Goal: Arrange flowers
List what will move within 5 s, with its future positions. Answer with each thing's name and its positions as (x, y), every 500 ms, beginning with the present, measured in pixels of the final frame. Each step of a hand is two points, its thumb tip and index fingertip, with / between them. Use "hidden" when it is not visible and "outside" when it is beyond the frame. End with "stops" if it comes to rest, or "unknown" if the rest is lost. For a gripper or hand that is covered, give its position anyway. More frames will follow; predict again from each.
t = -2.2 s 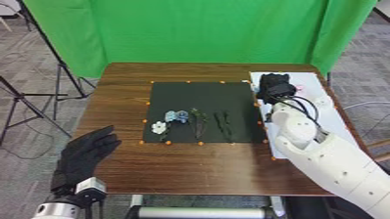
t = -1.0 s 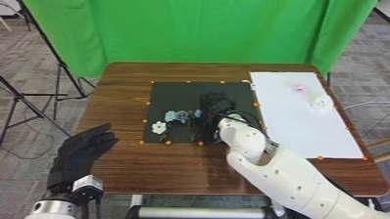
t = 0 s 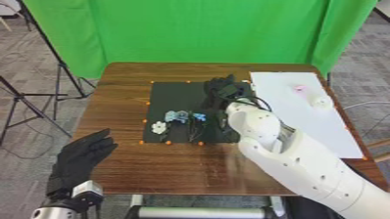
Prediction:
large white flower: (321, 102) hidden hidden hidden hidden hidden (277, 98) (249, 102) (228, 106) (223, 109) (220, 109)
right hand: (210, 106)/(204, 102) (250, 105)/(243, 102) (291, 103)/(282, 101) (315, 102)/(306, 101) (314, 103)/(306, 101) (313, 104)/(305, 101) (290, 97)/(283, 93) (248, 97)/(241, 93) (226, 102)/(219, 97) (220, 104)/(212, 99) (218, 105)/(210, 100)

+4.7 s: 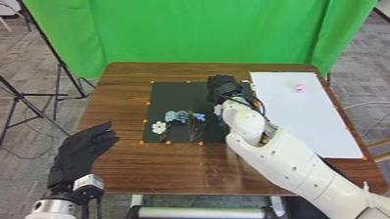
large white flower: (221, 109) (219, 109) (216, 108) (212, 107) stops
left hand: (97, 128)/(112, 123) (97, 129)/(112, 123) (98, 129)/(113, 123) (98, 131)/(113, 125) (98, 133)/(112, 128) (100, 133)/(114, 128) (102, 133)/(117, 128) (105, 133)/(120, 128) stops
right hand: (218, 105)/(210, 100) (218, 105)/(211, 100) (217, 103)/(210, 98) (215, 99)/(205, 95) (234, 94)/(224, 90) (283, 90)/(273, 88) (302, 89)/(293, 88) (302, 91)/(293, 90) (301, 96)/(294, 95) (297, 101)/(291, 101) (278, 109)/(272, 107)

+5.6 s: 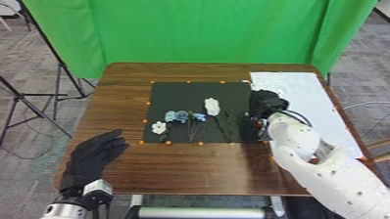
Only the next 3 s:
pink flower: (251, 116) (242, 120) (237, 123) stops
left hand: (106, 135)/(121, 130) (106, 135)/(122, 131) (106, 136)/(121, 131) (103, 137)/(117, 132) (93, 137)/(106, 131) (83, 133)/(95, 126) (85, 131)/(99, 124)
right hand: (254, 118)/(249, 114) (244, 123)/(239, 119) (241, 126)/(236, 121) (262, 124)/(256, 113) (288, 124)/(286, 104) (296, 130)/(299, 109) (305, 137)/(309, 117)

